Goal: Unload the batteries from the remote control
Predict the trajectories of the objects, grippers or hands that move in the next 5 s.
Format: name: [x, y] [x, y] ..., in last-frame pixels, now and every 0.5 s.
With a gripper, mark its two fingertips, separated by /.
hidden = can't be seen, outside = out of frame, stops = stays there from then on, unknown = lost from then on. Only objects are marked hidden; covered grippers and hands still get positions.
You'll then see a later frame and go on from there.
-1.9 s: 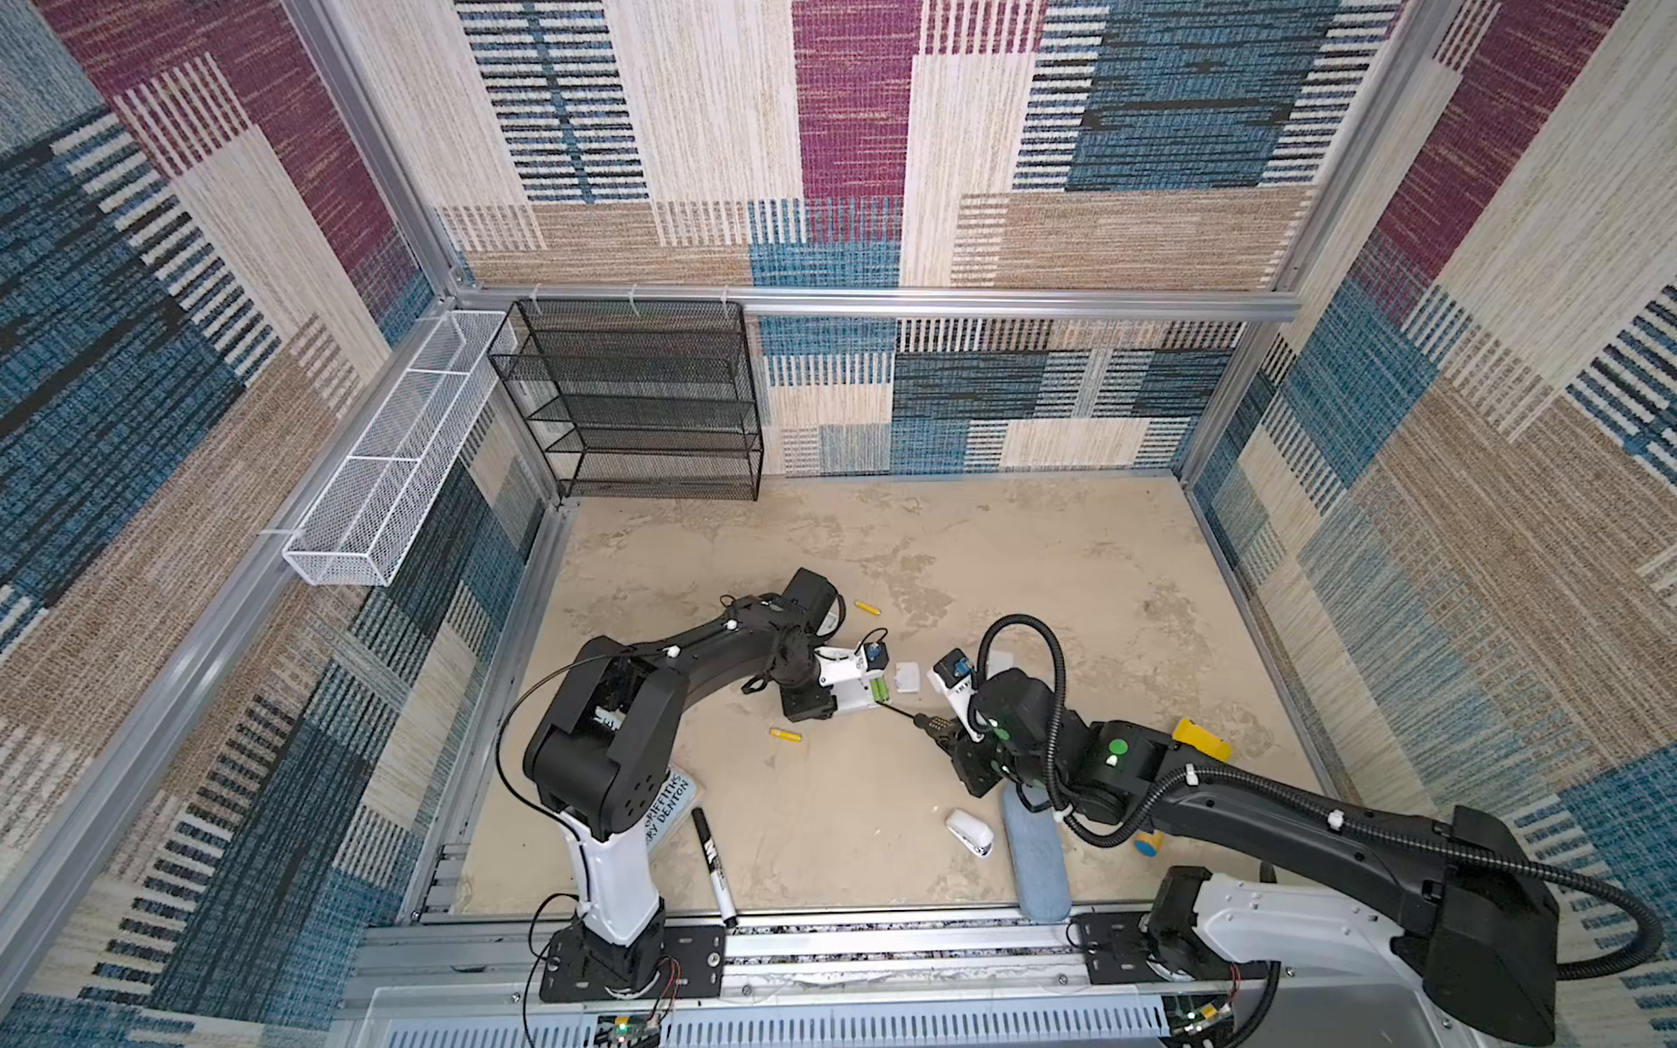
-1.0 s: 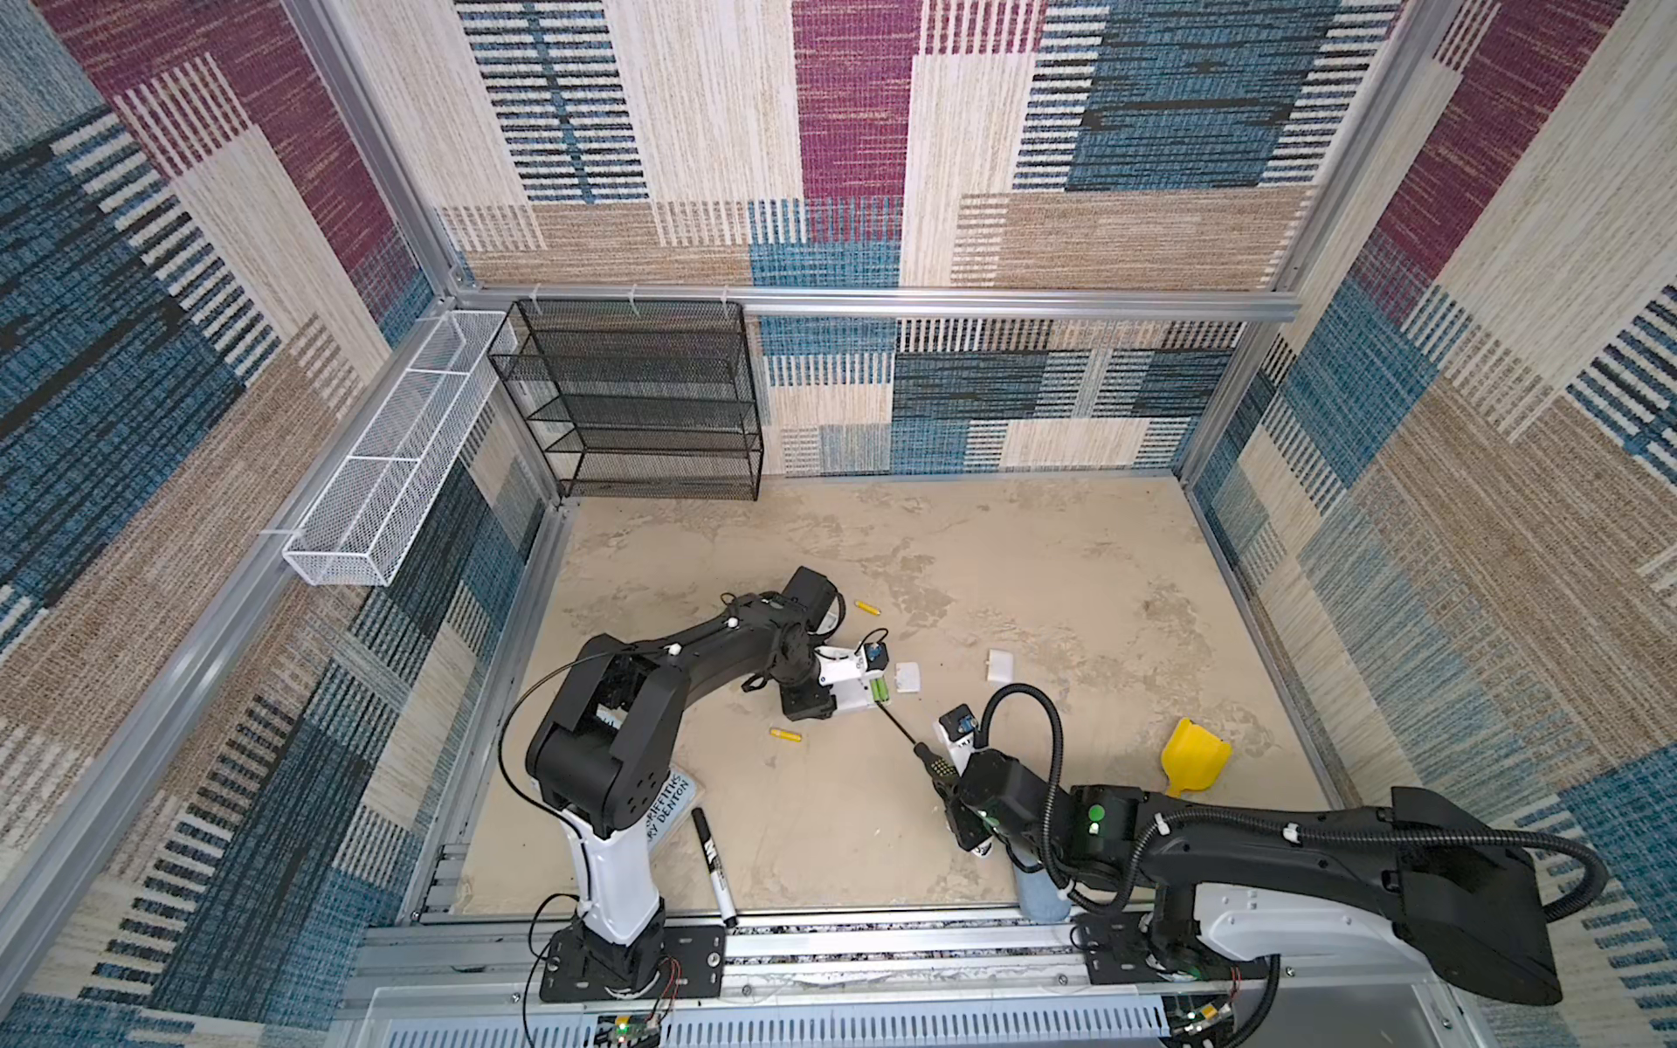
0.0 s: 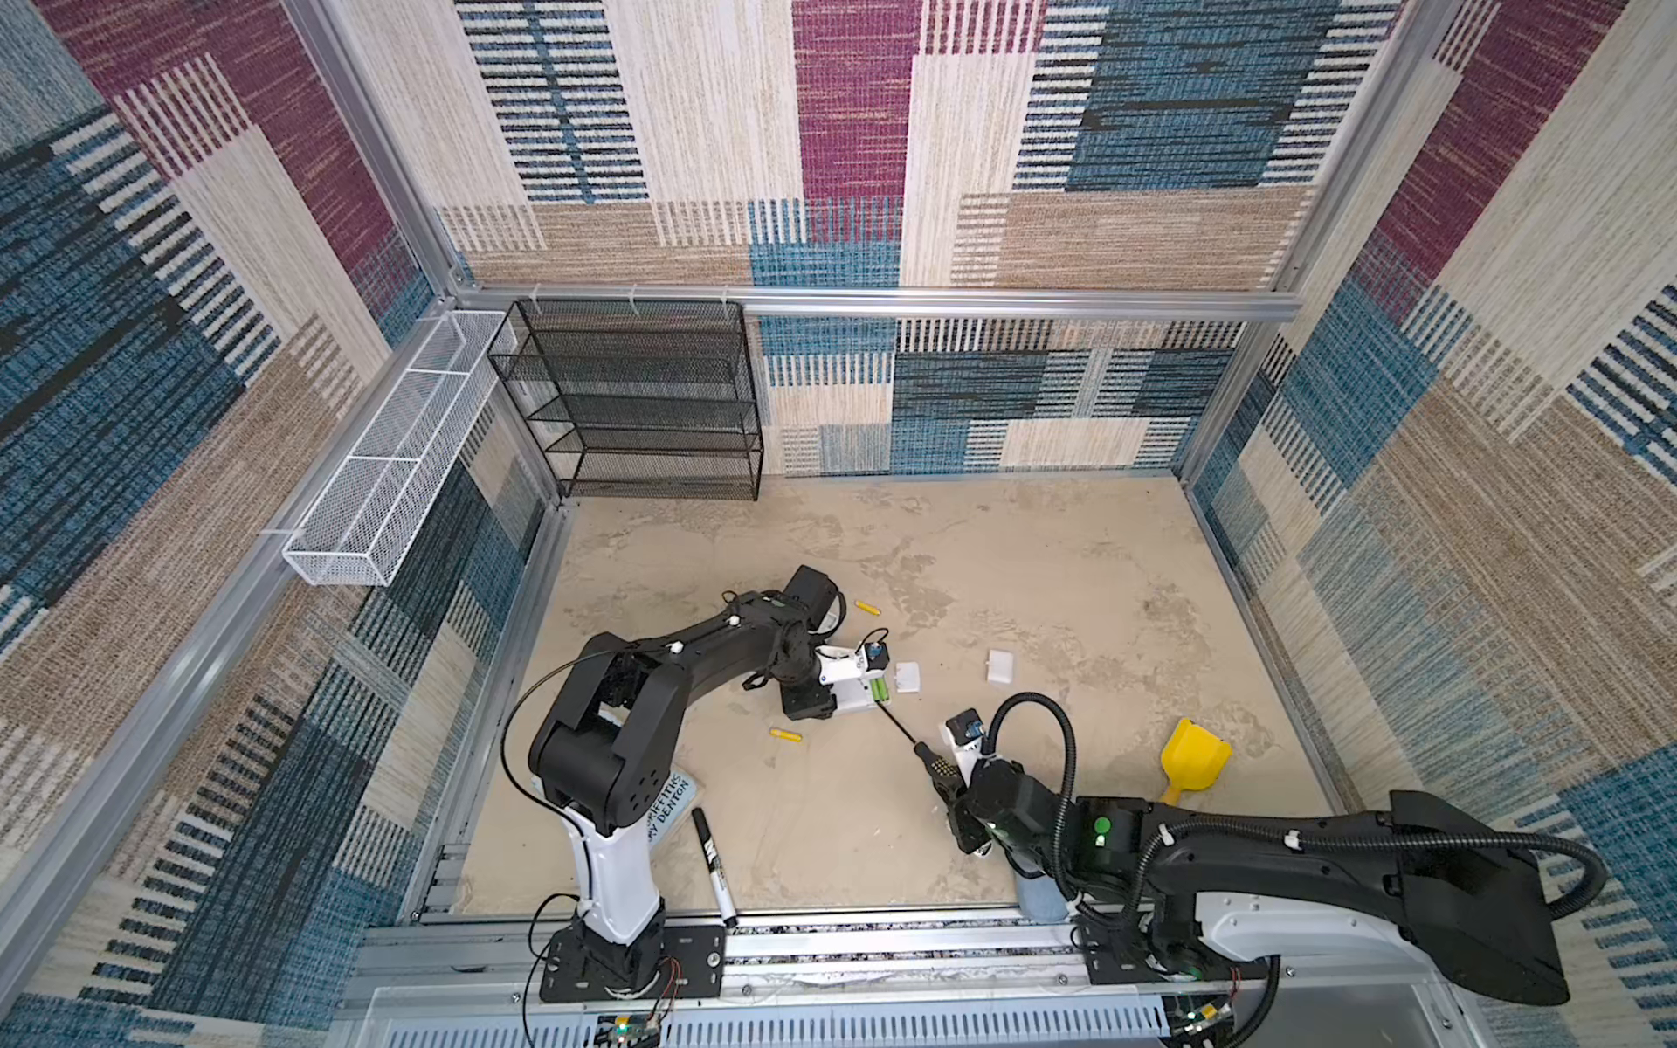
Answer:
robot's right gripper: [937, 779]/[951, 772] [937, 780]/[951, 772] [938, 772]/[952, 764] [937, 763]/[952, 755] [938, 785]/[951, 776] [938, 784]/[951, 776] [941, 778]/[955, 770] [940, 774]/[954, 766] [942, 757]/[956, 750] [941, 756]/[955, 749] [951, 745]/[966, 738]

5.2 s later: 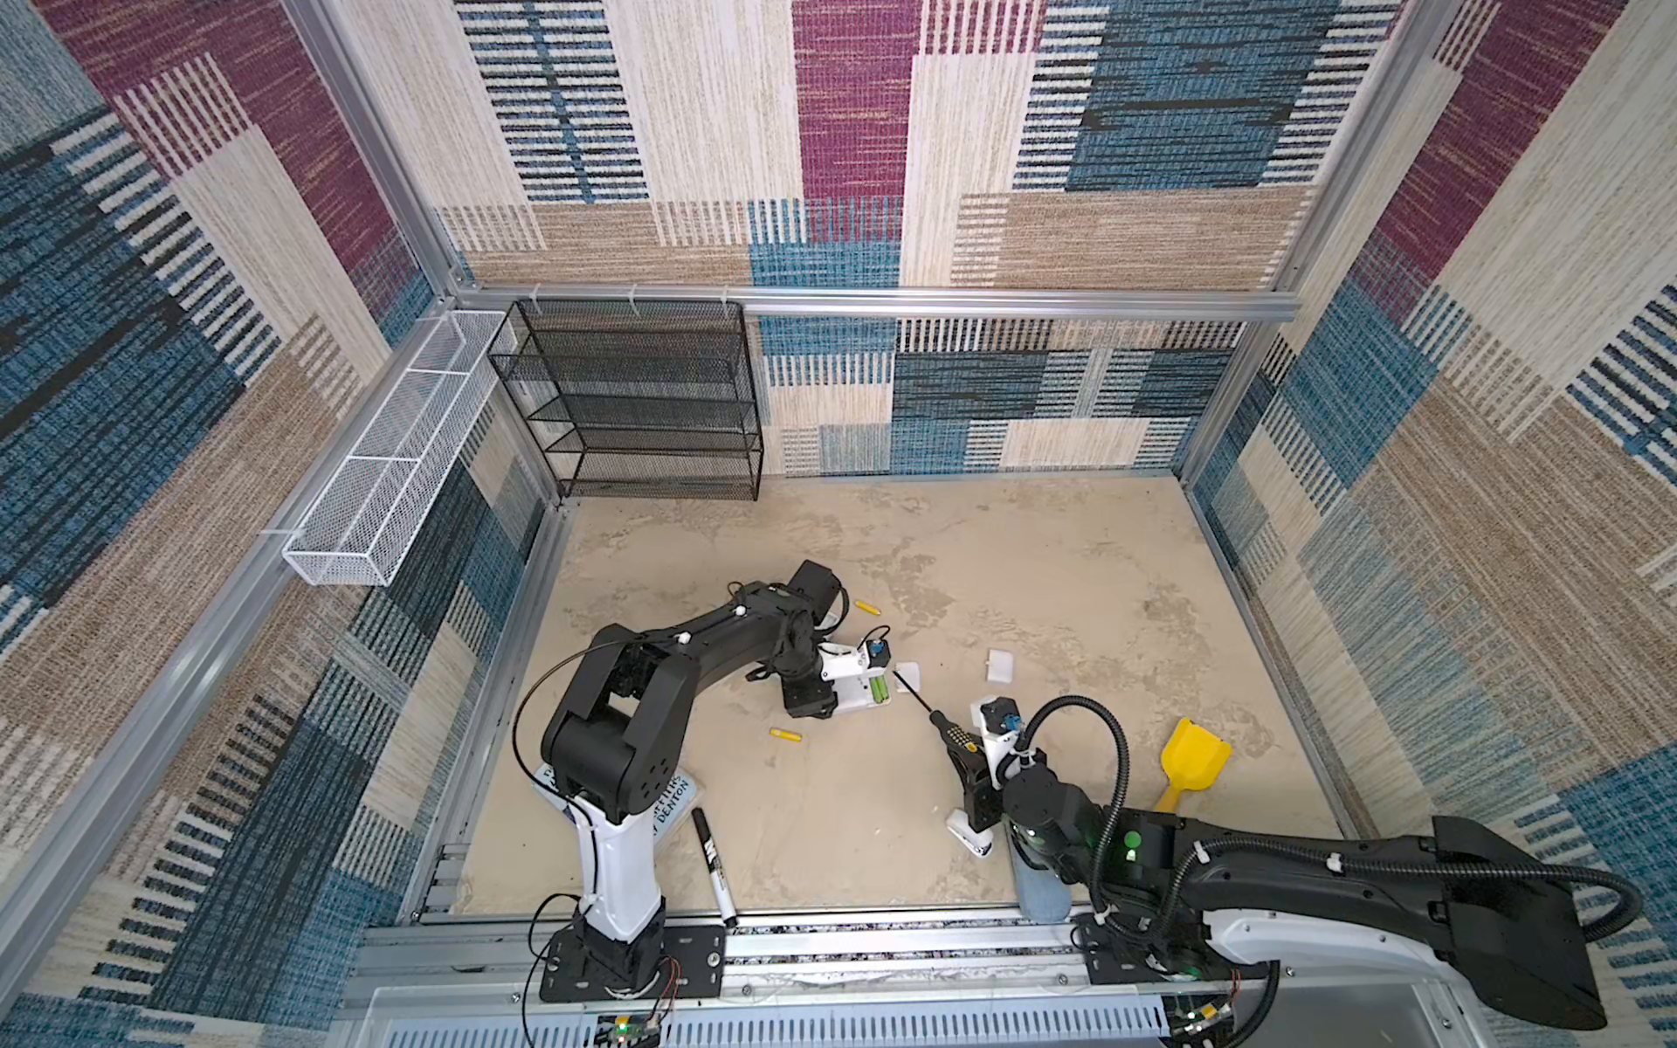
black and yellow screwdriver: [938, 720] [912, 744] [922, 744] [928, 740] [922, 729] [913, 725] stops

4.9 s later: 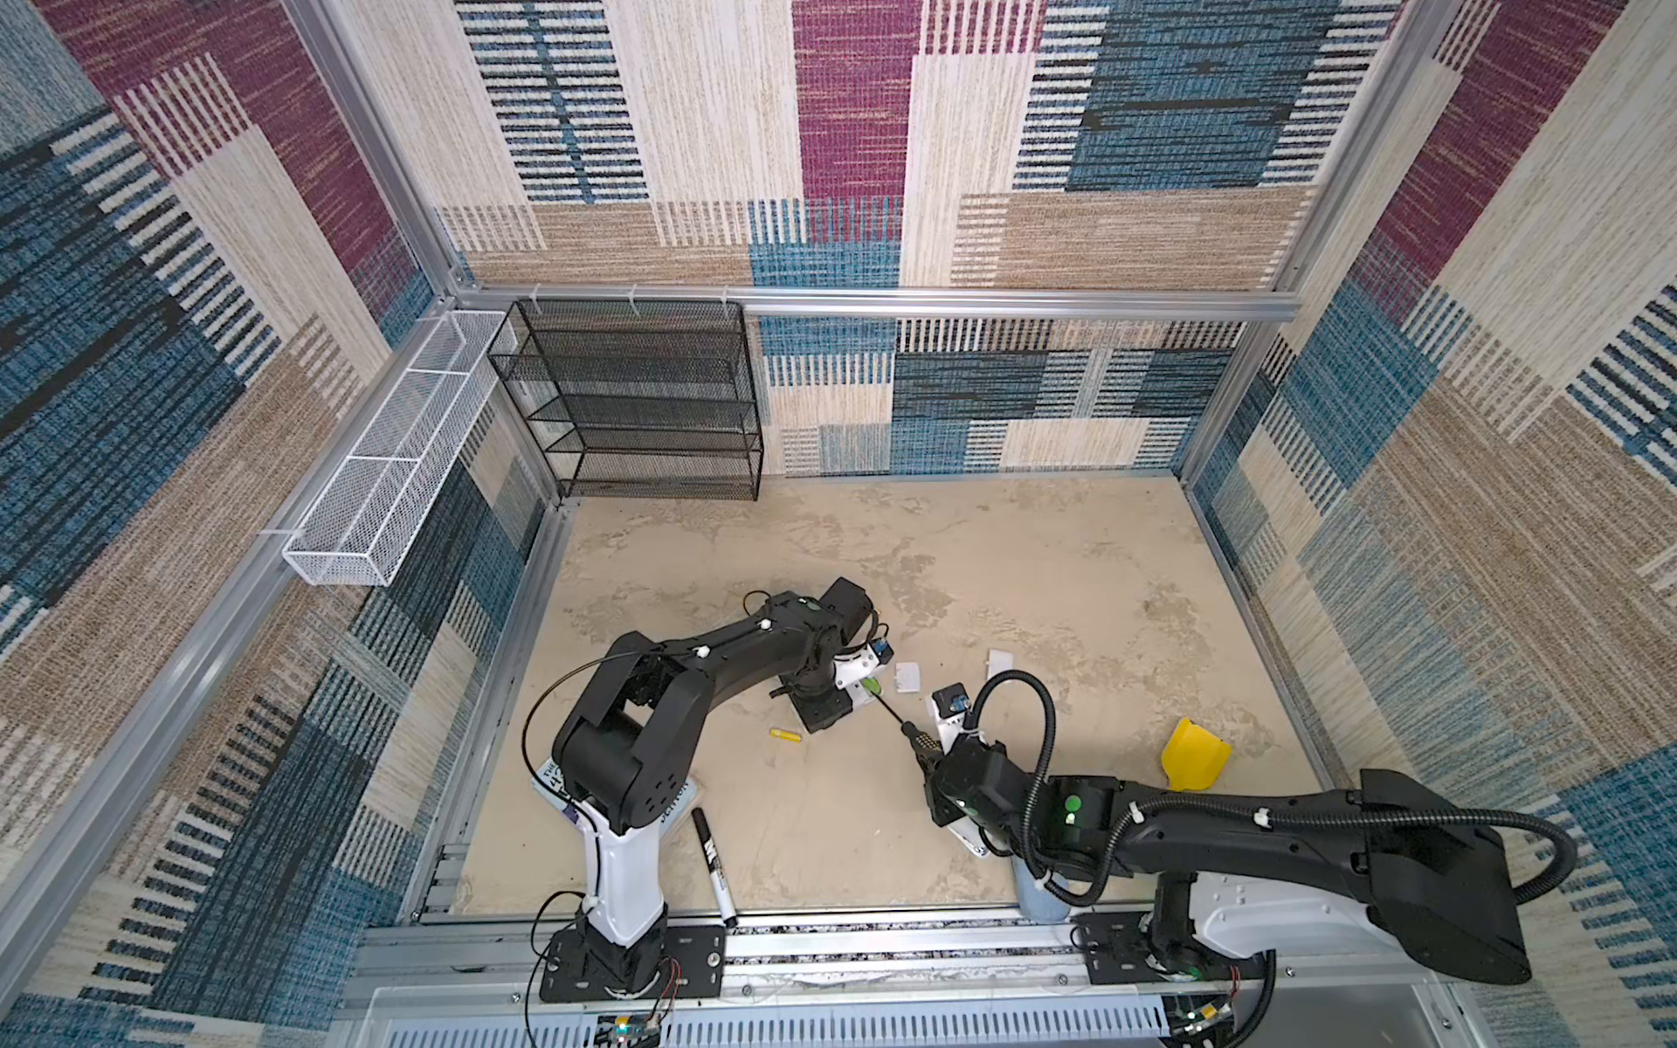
black and yellow screwdriver: [907, 728] [904, 728] [909, 723] [920, 713] [909, 668] [870, 749] [825, 847] [825, 849] [901, 741] [914, 718] [906, 718]
yellow battery: [786, 736] [783, 739] [778, 757] [768, 781] [757, 810] [747, 841] [738, 866] stops
green battery: [870, 686] [865, 692] [865, 700] [857, 697] [852, 676] [836, 689] [844, 671] stops
robot's right gripper: [920, 754]/[935, 747] [914, 750]/[929, 744] [915, 744]/[929, 737] [927, 734]/[942, 728] [919, 689]/[933, 683] [895, 773]/[904, 758] [863, 868]/[864, 849] [863, 853]/[865, 834] [917, 758]/[929, 747] [925, 734]/[938, 725] [914, 733]/[927, 724]

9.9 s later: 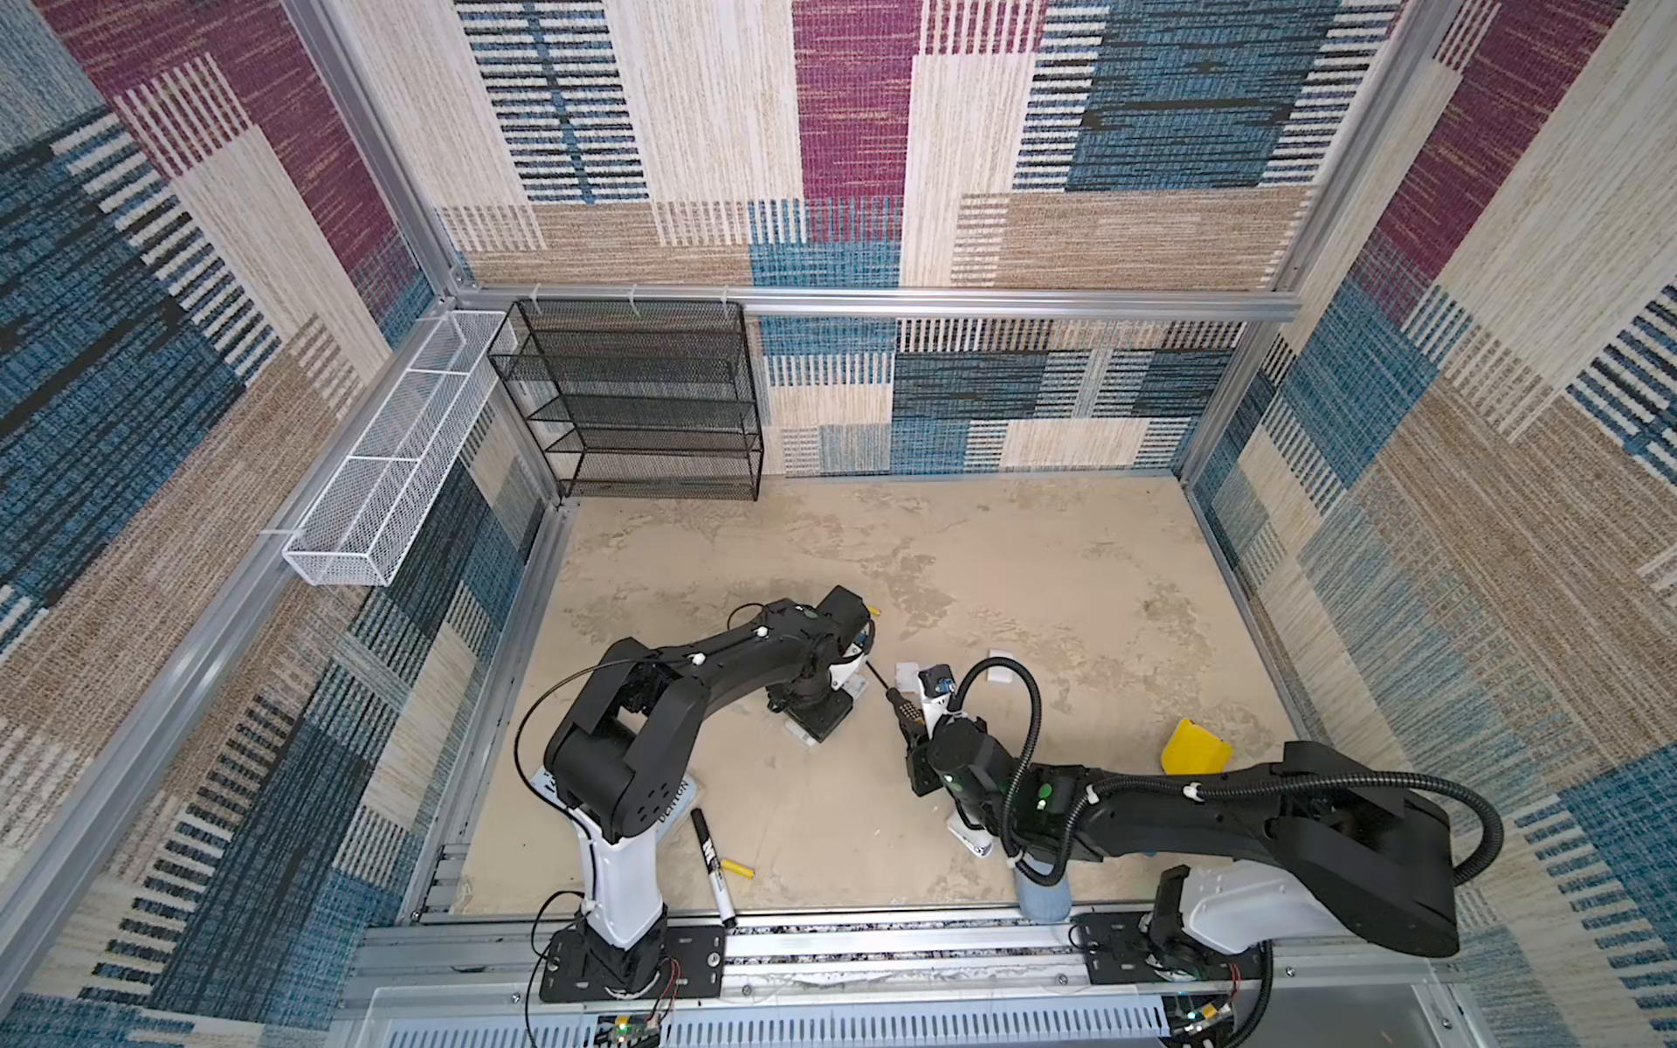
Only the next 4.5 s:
robot's left gripper: [800, 715]/[827, 739] [800, 715]/[826, 739] [800, 713]/[827, 737] [807, 717]/[833, 741] [807, 717]/[833, 741] [802, 708]/[845, 748] [798, 671]/[847, 713] [699, 613]/[763, 636] [637, 624]/[703, 631] [644, 641]/[707, 646]
robot's right gripper: [903, 721]/[918, 715] [916, 724]/[930, 719] [906, 734]/[921, 729] [904, 747]/[917, 741] [896, 757]/[916, 747] [891, 760]/[930, 740] [894, 697]/[953, 670] [1031, 609]/[1099, 603] [1069, 617]/[1133, 617] [1069, 617]/[1135, 614]

